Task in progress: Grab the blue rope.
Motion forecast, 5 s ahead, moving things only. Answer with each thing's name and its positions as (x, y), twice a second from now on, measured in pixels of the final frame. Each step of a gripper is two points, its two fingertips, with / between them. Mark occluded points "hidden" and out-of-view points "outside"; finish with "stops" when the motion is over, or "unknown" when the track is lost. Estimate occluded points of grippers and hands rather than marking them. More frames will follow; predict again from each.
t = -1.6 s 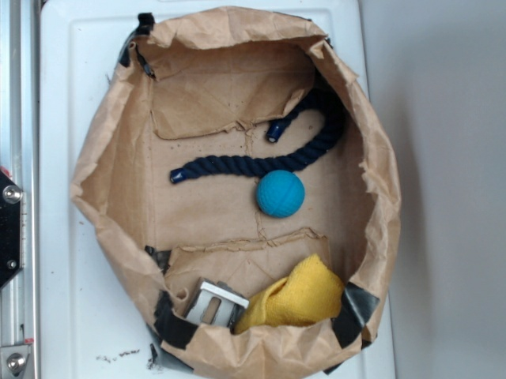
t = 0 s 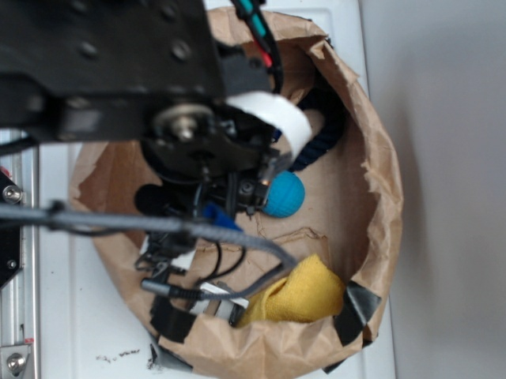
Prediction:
dark blue rope: (283, 148) (283, 148) (283, 148) (283, 148) (283, 148) (283, 148) (283, 148) (283, 148) (279, 150) (274, 151) (270, 152)
light blue ball: (280, 193) (280, 193) (280, 193) (280, 193) (280, 193) (280, 193) (280, 193) (280, 193) (283, 198) (286, 205) (289, 208)
black robot gripper: (179, 241)/(228, 136) (180, 234)/(228, 131) (189, 229)/(232, 135) (216, 210)/(252, 133) (225, 192)/(264, 116) (205, 192)/(240, 118) (204, 188)/(230, 131) (213, 179)/(229, 145) (214, 178)/(228, 149) stops

